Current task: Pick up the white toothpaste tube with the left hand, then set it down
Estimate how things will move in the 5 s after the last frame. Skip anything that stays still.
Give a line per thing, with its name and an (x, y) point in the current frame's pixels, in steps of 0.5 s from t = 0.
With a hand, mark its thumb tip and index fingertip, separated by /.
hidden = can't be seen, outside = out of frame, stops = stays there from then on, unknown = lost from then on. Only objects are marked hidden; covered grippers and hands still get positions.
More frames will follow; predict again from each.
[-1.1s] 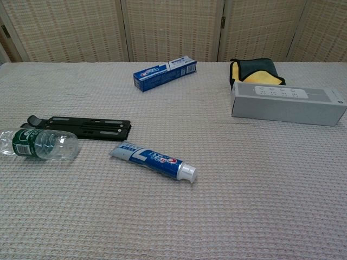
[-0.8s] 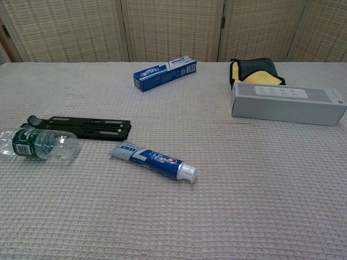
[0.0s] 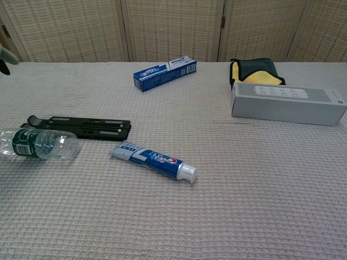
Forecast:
blue and white toothpaste tube: (154, 161) (154, 161) (154, 161) (154, 161) (154, 160) (155, 149) (168, 98) (183, 57) (186, 52) (184, 53) (181, 59)
left robot hand: (0, 103)/(17, 62) (97, 139)/(133, 103) (134, 164)/(169, 134) (144, 173)/(172, 149) (148, 169)/(166, 151) (151, 156)/(160, 141) (163, 105)/(169, 85) (178, 64)/(181, 41) (181, 59)/(183, 35) (180, 60)/(183, 35) (178, 67)/(180, 40)
right robot hand: outside outside outside outside outside outside outside (267, 31)/(279, 0) (244, 23)/(249, 0) (238, 17)/(238, 0) (233, 10)/(229, 0)

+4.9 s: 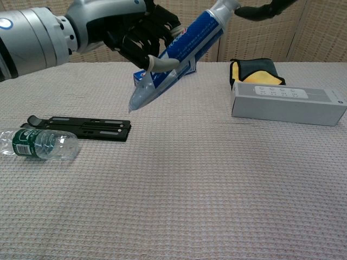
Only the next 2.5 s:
blue and white toothpaste tube: (182, 56) (179, 70) (168, 86) (145, 134) (148, 152) (149, 156)
left robot hand: (178, 63)/(181, 37) (175, 80)/(178, 51) (162, 95)/(169, 67) (141, 142)/(151, 123) (123, 138)/(148, 104) outside
right robot hand: (235, 12)/(230, 0) (224, 0)/(226, 0) (234, 2)/(237, 0) (335, 17)/(346, 0) outside outside

